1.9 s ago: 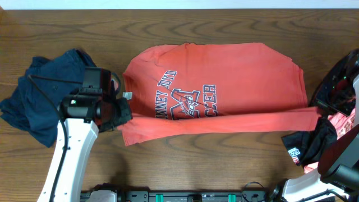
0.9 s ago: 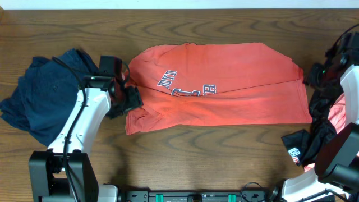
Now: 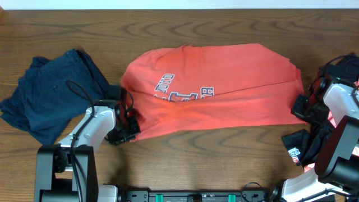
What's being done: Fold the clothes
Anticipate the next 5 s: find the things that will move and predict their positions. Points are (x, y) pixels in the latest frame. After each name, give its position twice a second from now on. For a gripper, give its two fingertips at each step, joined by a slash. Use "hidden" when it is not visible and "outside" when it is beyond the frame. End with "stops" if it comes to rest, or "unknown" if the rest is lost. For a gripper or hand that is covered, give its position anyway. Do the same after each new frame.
red printed T-shirt: (209, 90) (201, 100) (201, 100) (201, 100) (201, 100) (201, 99) (201, 99) (202, 100) (202, 100) (202, 103) (201, 113)
robot's left gripper: (131, 139)/(132, 138) (110, 152)/(122, 147) (101, 87)/(121, 80) (125, 52)/(143, 53) (143, 59)/(149, 59) (142, 55)/(142, 55) (137, 64)/(138, 64) (138, 71)/(138, 71) (136, 73)/(137, 73) (136, 81)/(137, 81) (138, 109)/(139, 109)
robot's right gripper: (301, 118)/(301, 118) (299, 130)/(300, 131) (288, 97)/(304, 105) (277, 92)/(299, 103) (278, 94)/(297, 103) (287, 96)/(300, 102) (269, 60)/(289, 61) (258, 50)/(279, 52) (252, 58)/(267, 59) (266, 63)/(266, 63) (283, 83)/(283, 83)

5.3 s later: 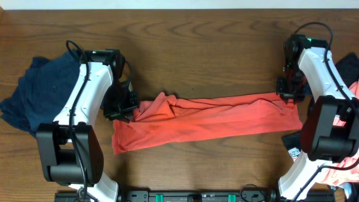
red printed T-shirt: (201, 120) (200, 124) (200, 124) (202, 124) (208, 125) stops
robot's left gripper: (132, 122)/(133, 122) (124, 135)/(135, 132) (137, 111)/(151, 108) (154, 113)/(161, 112) (156, 122)/(156, 122) (156, 112)/(167, 112) (179, 114)/(179, 114) (172, 113)/(174, 114) (164, 109)/(173, 112) (172, 112)/(173, 113) (207, 133)/(212, 137)
robot's right gripper: (288, 104)/(294, 105) (276, 105)/(286, 107) (271, 111)/(276, 112) (281, 112)/(281, 112) (297, 125)/(301, 126) (297, 123)/(304, 125) stops

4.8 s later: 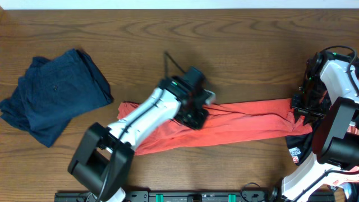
red printed T-shirt: (208, 125) (208, 125) (208, 124) (208, 124) (192, 111) (191, 111) (192, 110) (193, 109) (183, 109) (181, 109) (180, 109)
robot's left gripper: (204, 129)/(205, 129) (192, 124)/(202, 129) (154, 122)/(162, 122) (143, 129)/(151, 127) (123, 110)/(136, 102) (125, 102)/(144, 95) (125, 115)/(144, 108) (125, 118)/(144, 110) stops
robot's right gripper: (297, 122)/(303, 124) (297, 123)/(303, 124) (297, 122)/(303, 124) (295, 122)/(302, 124) (283, 113)/(293, 117) (271, 120)/(288, 126) (282, 118)/(282, 118) (273, 104)/(273, 104) (231, 106)/(233, 105) (217, 107)/(219, 106) (198, 108)/(210, 105)

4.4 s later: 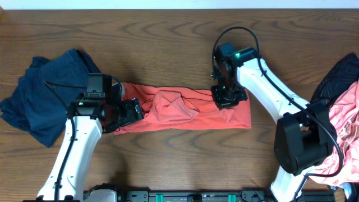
red printed T-shirt: (181, 109) (180, 109) (180, 109) (180, 109) (180, 109) (180, 109) (179, 109) (178, 109) (175, 108) (184, 107) (202, 107)
robot's left gripper: (124, 120)/(144, 112) (124, 120)/(144, 112) (124, 120)/(144, 112) (124, 120)/(144, 112) (123, 120)/(145, 112) (117, 118)/(141, 112) (113, 110)/(137, 106) (130, 110)/(133, 109) (124, 103)/(125, 103) (161, 95)/(161, 95) (210, 101)/(211, 101)
robot's right gripper: (220, 108)/(222, 107) (200, 108)/(212, 105) (206, 104)/(219, 101) (200, 95)/(200, 95) (200, 102)/(200, 102) (240, 97)/(244, 96) (242, 97)/(246, 97) (243, 97)/(248, 97) (272, 95)/(277, 96) (286, 97)/(291, 98) (286, 99)/(291, 100)

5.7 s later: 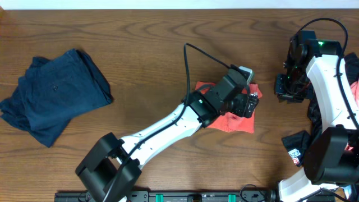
red printed T-shirt: (227, 108) (225, 109) (227, 109) (230, 110) (215, 97) (167, 74) (79, 61) (55, 71) (52, 77) (50, 82) (49, 85)
robot's left gripper: (237, 92)/(258, 101) (183, 78)/(206, 79) (186, 91)/(209, 93) (198, 93)/(216, 95) (209, 93)/(210, 93) (137, 51)/(138, 51) (41, 60)/(41, 60) (25, 86)/(26, 85) (21, 108)/(22, 105) (17, 116)/(23, 90) (48, 61)/(62, 45)
robot's right gripper: (281, 100)/(286, 101) (249, 103)/(256, 103) (242, 119)/(249, 120) (245, 118)/(253, 119) (249, 120)/(258, 120) (257, 103)/(269, 104) (257, 104)/(270, 105) (258, 105)/(270, 106) (257, 105)/(270, 106) (256, 103)/(271, 104) (256, 102)/(271, 103)

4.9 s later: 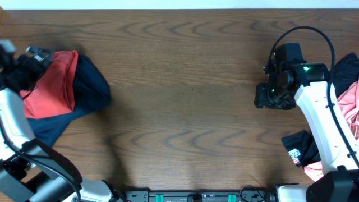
robot's left gripper: (41, 67)/(54, 49) (67, 80)/(77, 62) (69, 80)/(76, 64) (110, 62)/(129, 54) (124, 120)/(150, 117) (117, 132)/(145, 130) (101, 130)/(133, 132) (98, 134)/(130, 137) stops
robot's right gripper: (256, 102)/(271, 103) (256, 103)/(271, 104) (253, 103)/(273, 104) (239, 84)/(266, 87) (237, 102)/(263, 106) (239, 115)/(266, 119) (254, 114)/(283, 114) (258, 128)/(288, 130) (259, 129)/(289, 130) (261, 125)/(293, 122) (258, 111)/(290, 107)

